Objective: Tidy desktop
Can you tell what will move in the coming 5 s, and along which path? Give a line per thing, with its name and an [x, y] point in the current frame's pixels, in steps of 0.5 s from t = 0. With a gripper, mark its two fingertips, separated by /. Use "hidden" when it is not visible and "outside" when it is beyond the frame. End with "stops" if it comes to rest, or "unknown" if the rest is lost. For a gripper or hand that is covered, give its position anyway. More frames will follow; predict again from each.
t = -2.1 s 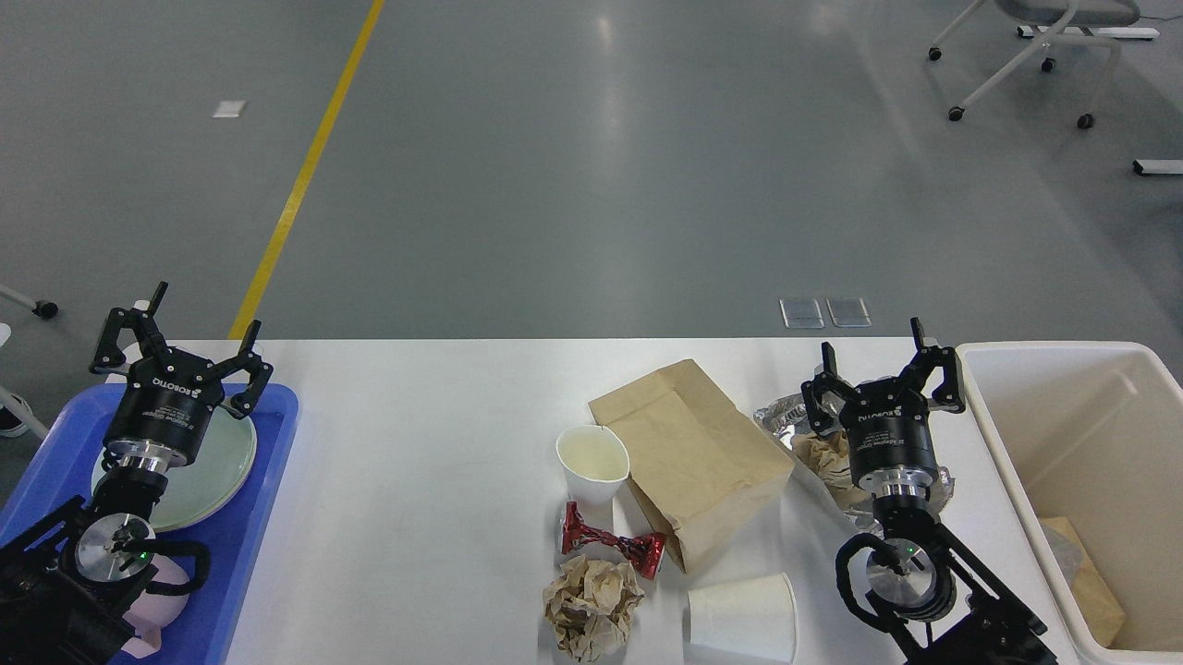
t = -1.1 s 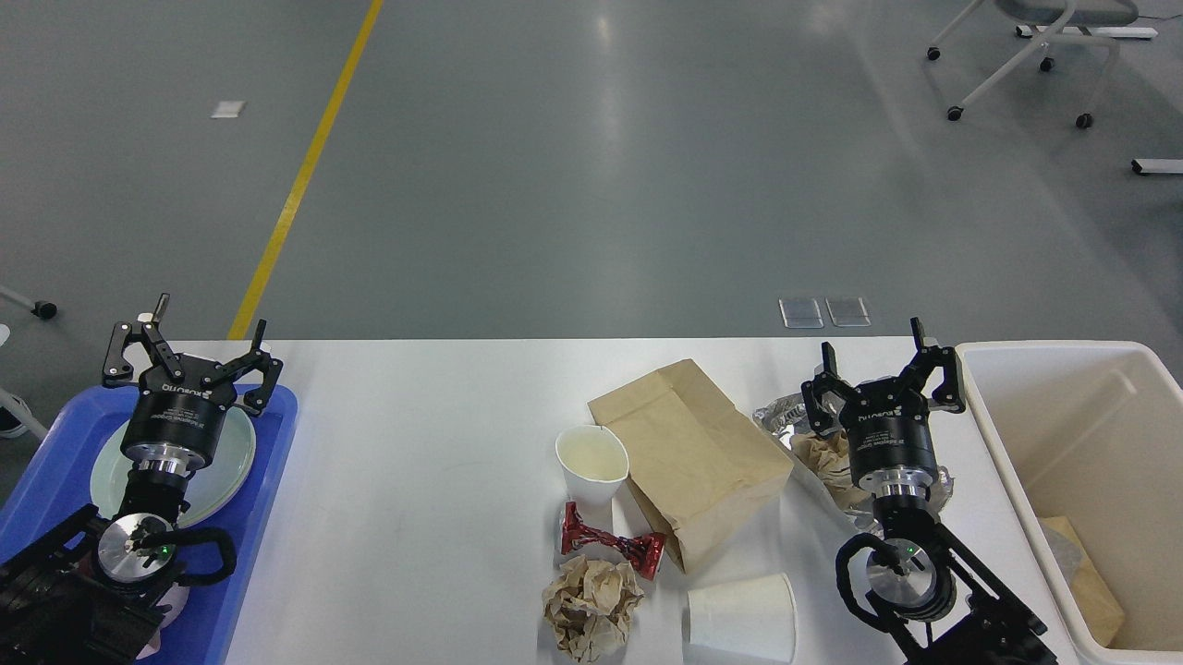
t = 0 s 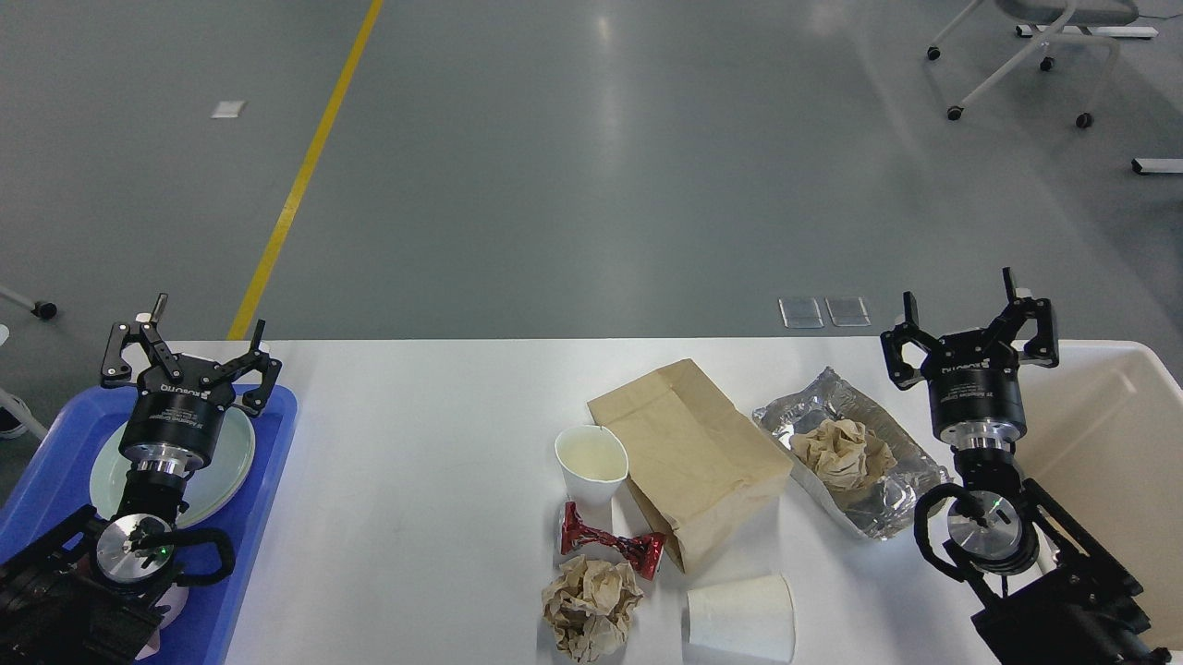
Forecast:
robot's right gripper: [996, 264]/[908, 288] [1057, 272]/[963, 291] [1030, 314]/[942, 333] [978, 329]/[897, 353] [958, 303]/[879, 332] [902, 256]/[841, 304] [820, 212]/[825, 275] [701, 297]/[778, 313] [815, 353]/[928, 332] [777, 372]/[879, 394] [732, 428]/[798, 485]

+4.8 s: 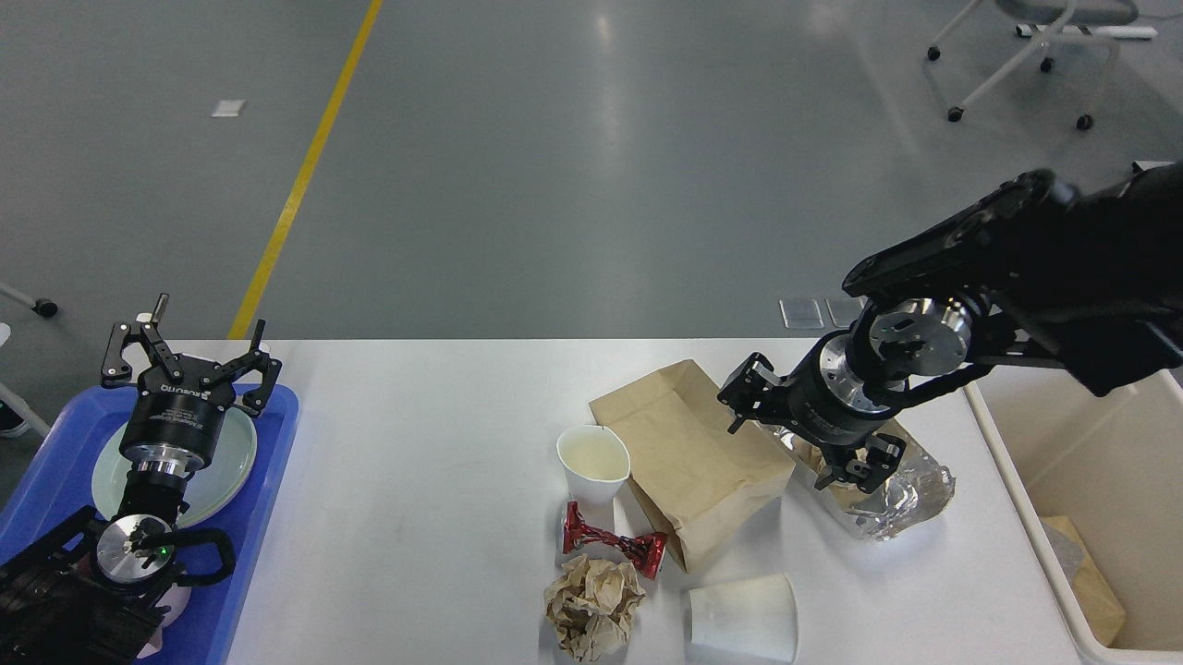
brown paper bag: [691, 458] [691, 458] [684, 462] [676, 462] [667, 462] [651, 419] [717, 398] [833, 380] [941, 373] [1049, 366] [1096, 394]
robot's right gripper: [737, 417]/[817, 466] [715, 443]/[770, 501] [724, 480]/[741, 501] [731, 487]/[731, 487] [727, 486]/[727, 486] [713, 425]/[713, 425] [758, 366]/[758, 366] [886, 289]/[886, 289] [1021, 293]/[1021, 293] [1139, 349]/[1139, 349] [1169, 409]/[1169, 409]

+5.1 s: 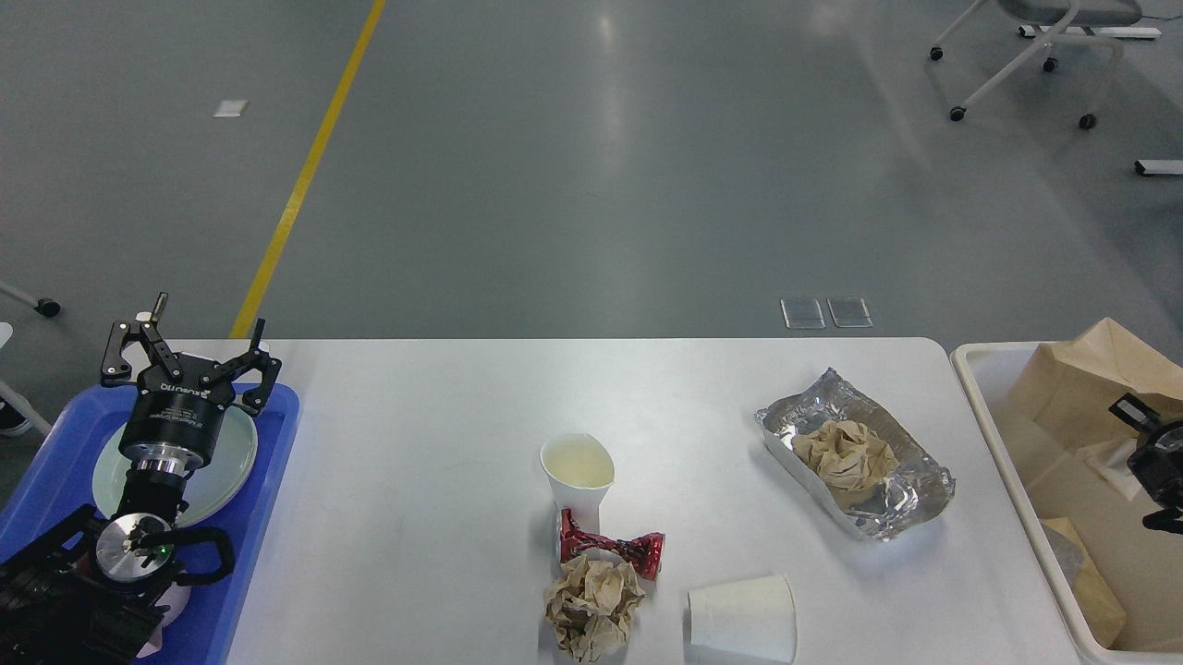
brown paper bag: [1098, 403] [1098, 458] [1109, 507] [1098, 540] [1083, 546] stops
robot's right gripper: [1164, 421]/[1164, 421] [1155, 481]/[1155, 481] [1130, 518]/[1176, 556] [1114, 506]/outside [1108, 441]/outside [1018, 300]/[1108, 322] [837, 259]/[938, 258] [778, 311]/[894, 296] [813, 344]/[929, 333] [894, 403]/[987, 437] [933, 475]/[996, 536]

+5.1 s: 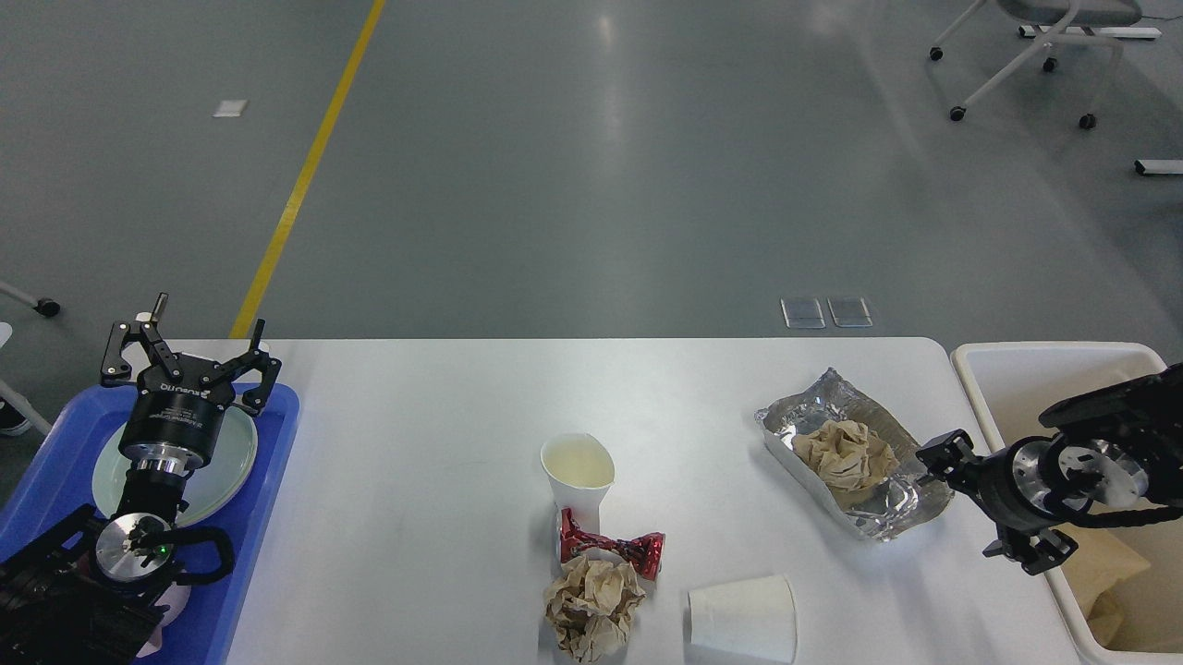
aluminium foil tray: [854, 456] [852, 455] [847, 453] [846, 440] [844, 426] [908, 403] [1001, 392] [1134, 440] [1121, 527] [1098, 551] [1080, 544]
crumpled brown paper ball: [843, 456] [842, 455] [840, 453] [832, 435] [824, 416] [870, 383] [945, 370] [1096, 417] [1068, 500] [1059, 517] hidden
robot's right gripper: [926, 475]/[986, 538] [890, 493]/[911, 520] [902, 506]/[902, 506] [911, 508]/[911, 508] [925, 467]/[925, 467] [959, 428]/[959, 428] [1052, 418]/[1052, 418] outside outside [1135, 553]/outside [1138, 515]/outside

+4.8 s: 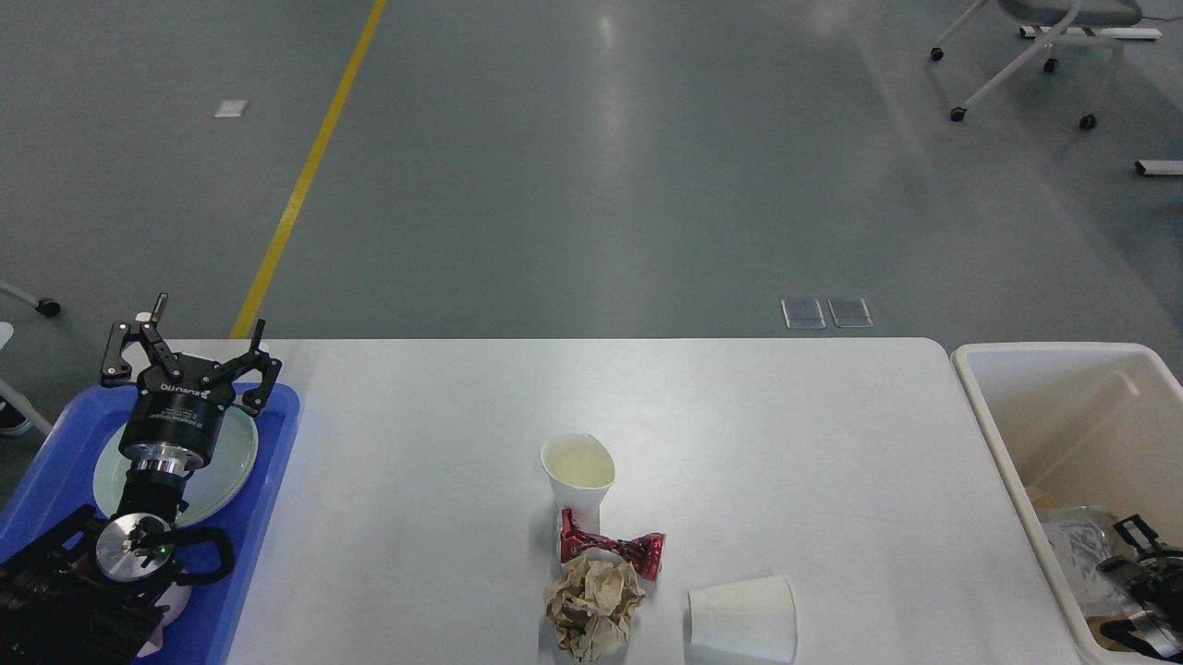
aluminium foil tray: [1087, 558] [1068, 521] [1068, 521] [1068, 521] [1068, 521] [1068, 521] [1068, 521] hidden hidden hidden [1068, 521]
white paper cup: [577, 477] [577, 477] [577, 477] [577, 477] [577, 477] [577, 477] [577, 477] [577, 477] [589, 477] [599, 463] [653, 434]
robot's right gripper: [1152, 528]/outside [1104, 427]/outside [942, 338]/[1035, 343] [837, 322]/[953, 312] [804, 373]/[920, 363] [653, 407]/[739, 423] [584, 437]/[656, 462] [584, 455]/[650, 480] [609, 491]/[609, 491] [607, 472]/[607, 472] [662, 464]/[662, 464]

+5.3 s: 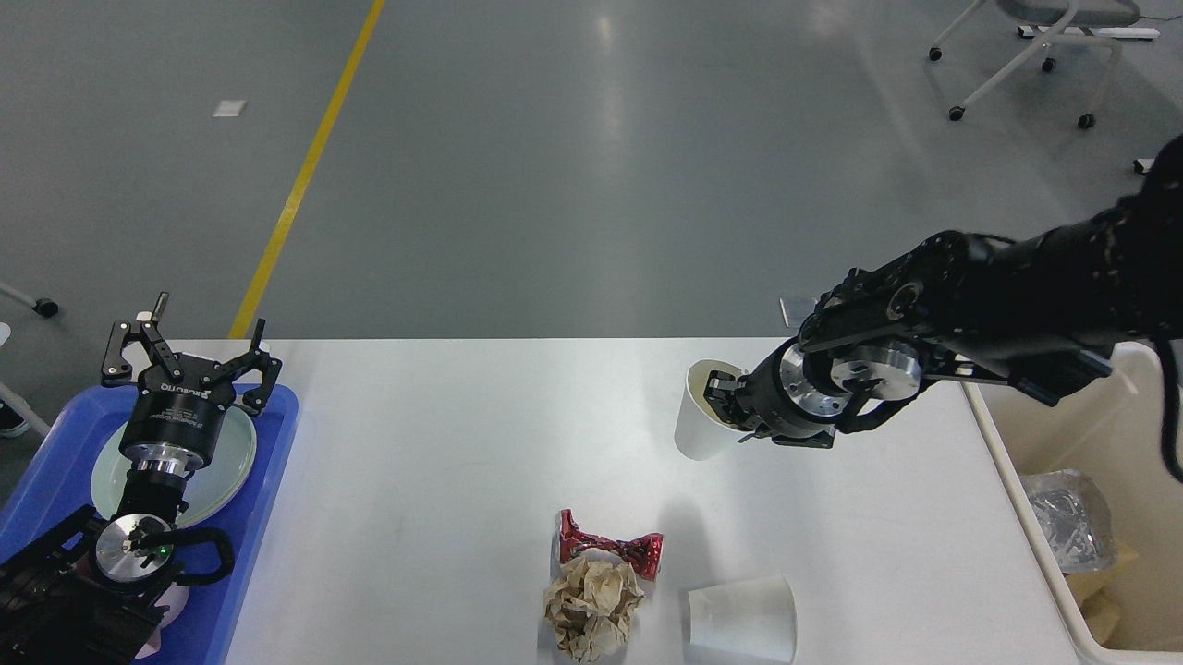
white paper cup: [712, 410] [816, 403] [983, 383] [1115, 450] [1119, 514] [1121, 562] [1124, 608] [1126, 635] stops
robot's right gripper: [732, 421]/[732, 421] [841, 411]/[841, 411] [1037, 392]/[1037, 392] [1143, 485]/[1143, 485] [1145, 535]/[1145, 535] [1107, 520]/[1178, 579] [1110, 487]/[1181, 543] [992, 359]/[1074, 384] [850, 321]/[951, 309] [860, 319]/[987, 312] [798, 387]/[914, 395]

